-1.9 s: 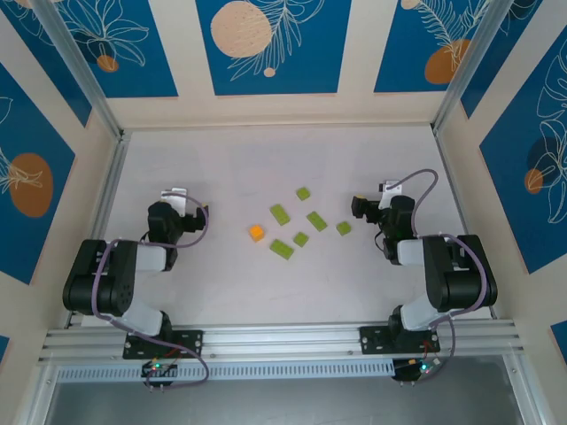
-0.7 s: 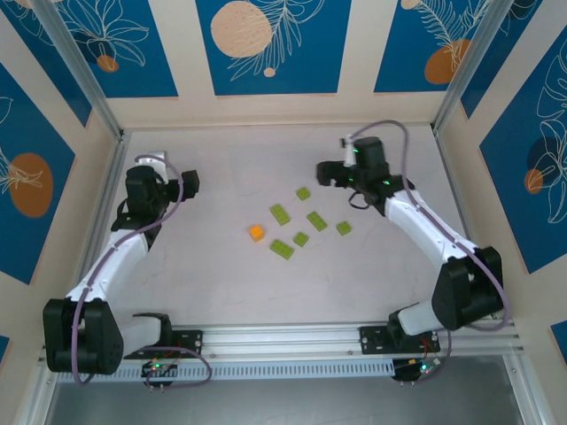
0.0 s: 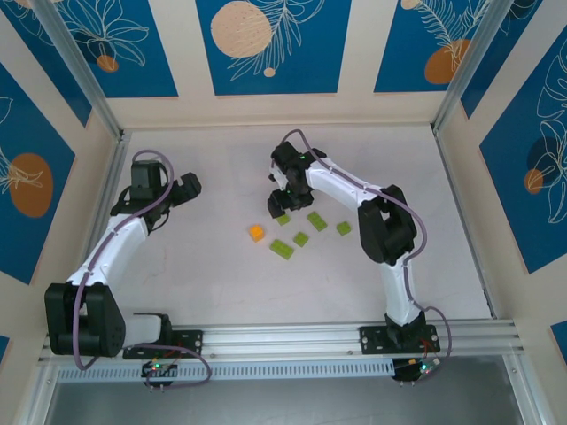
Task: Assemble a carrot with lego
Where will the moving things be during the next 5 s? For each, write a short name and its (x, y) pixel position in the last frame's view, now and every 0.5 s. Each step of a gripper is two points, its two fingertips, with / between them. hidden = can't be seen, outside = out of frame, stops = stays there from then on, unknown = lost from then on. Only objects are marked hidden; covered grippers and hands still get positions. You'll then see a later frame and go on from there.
long green lego brick: (280, 214) (280, 214) (280, 214) (280, 214) (282, 213) (265, 225) (260, 228) stops
robot's right gripper: (277, 214)/(293, 208) (274, 218)/(291, 210) (275, 220)/(289, 213) (277, 217)/(286, 213) (279, 216)/(287, 212) (263, 226)/(272, 222) (256, 231)/(265, 227) (255, 230)/(264, 226) stops

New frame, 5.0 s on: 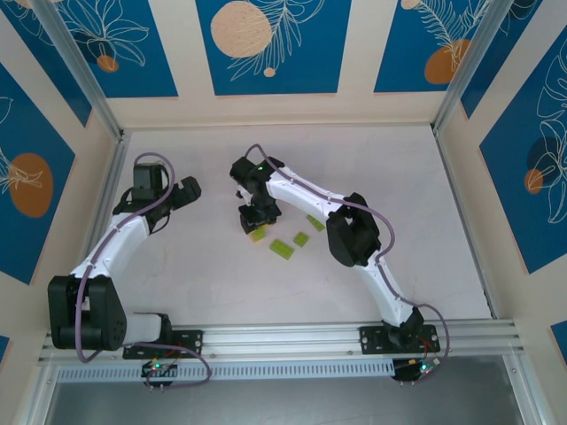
robot's right gripper: (252, 232)/(261, 228) (251, 232)/(261, 228) (253, 233)/(262, 228) (257, 236)/(266, 230) (259, 237)/(267, 231) (259, 238)/(267, 232) (258, 231)/(265, 225) (255, 226)/(264, 220) (256, 232)/(267, 224) (260, 234)/(276, 222) (276, 252)/(291, 241)

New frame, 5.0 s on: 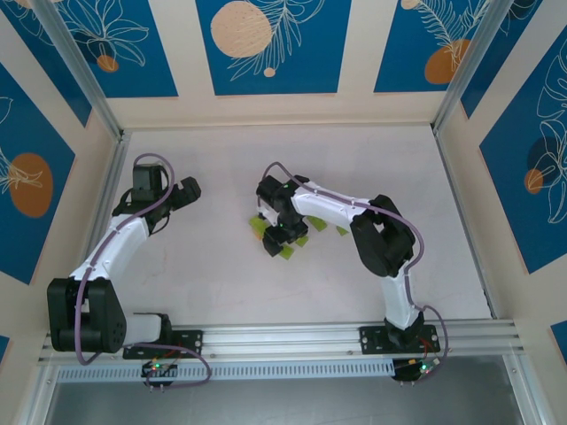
long green lego brick: (282, 249) (282, 249) (282, 249) (283, 248) (286, 247) (272, 226) (265, 223) (263, 224) (261, 224) stops
robot's right gripper: (276, 252)/(291, 241) (272, 249)/(286, 239) (274, 253)/(287, 243) (279, 254)/(289, 246) (283, 253)/(291, 247) (269, 226)/(278, 220) (262, 226)/(271, 221) (260, 227)/(269, 222) (258, 227)/(267, 222) stops

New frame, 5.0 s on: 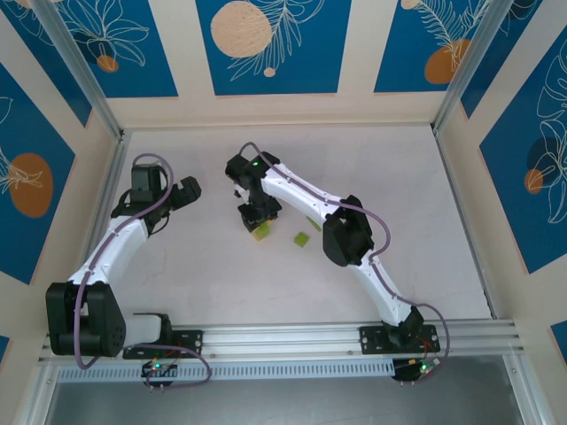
long green lego brick: (258, 228) (258, 228) (258, 228) (257, 229) (257, 229) (257, 229) (257, 229) (258, 228) (260, 227) (266, 230) (277, 238)
long green lego brick: (259, 225) (259, 225) (259, 226) (258, 226) (258, 227) (258, 227) (257, 228) (259, 227) (261, 226) (268, 228) (279, 236)
robot's right gripper: (255, 230)/(264, 225) (256, 230)/(264, 225) (255, 231)/(263, 224) (255, 232)/(262, 225) (255, 232)/(263, 225) (255, 233)/(262, 226) (254, 232)/(261, 226) (254, 235)/(261, 228) (261, 245)/(267, 237) (270, 235)/(277, 227) (276, 242)/(283, 235)

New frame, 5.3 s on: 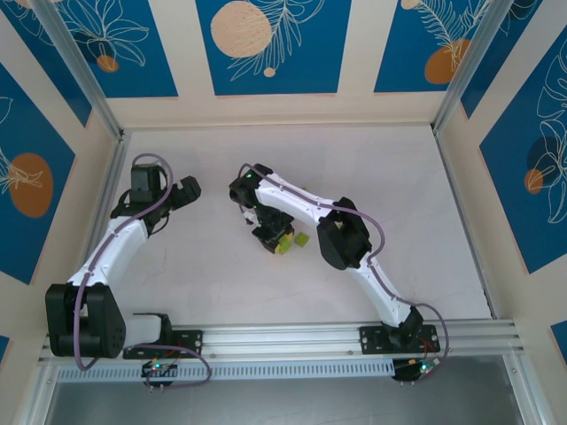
long green lego brick: (280, 243) (282, 248) (286, 254) stops
long green lego brick: (283, 242) (286, 250) (291, 258) (291, 257) (291, 257) hidden (291, 256) stops
robot's right gripper: (280, 250)/(287, 243) (279, 253)/(287, 245) (276, 250)/(284, 242) (269, 243)/(284, 231) (288, 267)/(302, 254) (281, 258)/(294, 245) (287, 266)/(299, 255) (288, 263)/(298, 253) (290, 261)/(297, 255) (287, 262)/(299, 252) (289, 271)/(302, 261)

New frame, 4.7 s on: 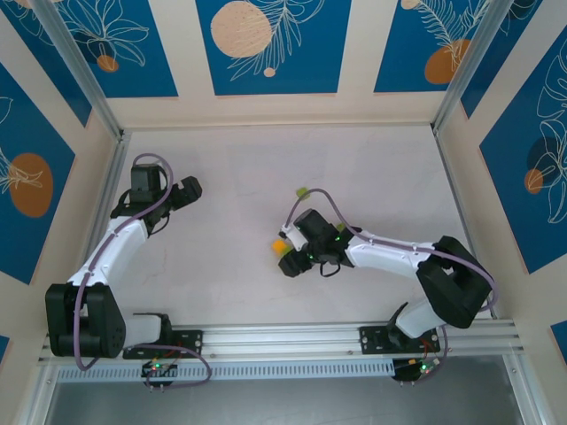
robot's right gripper: (284, 265)/(296, 254) (290, 269)/(303, 259) (290, 269)/(303, 259) (289, 274)/(301, 262) (288, 273)/(299, 261) (290, 265)/(302, 254) (288, 262)/(296, 255) (287, 257)/(294, 251) (276, 225)/(284, 220) (282, 255)/(290, 249) (283, 263)/(291, 258)

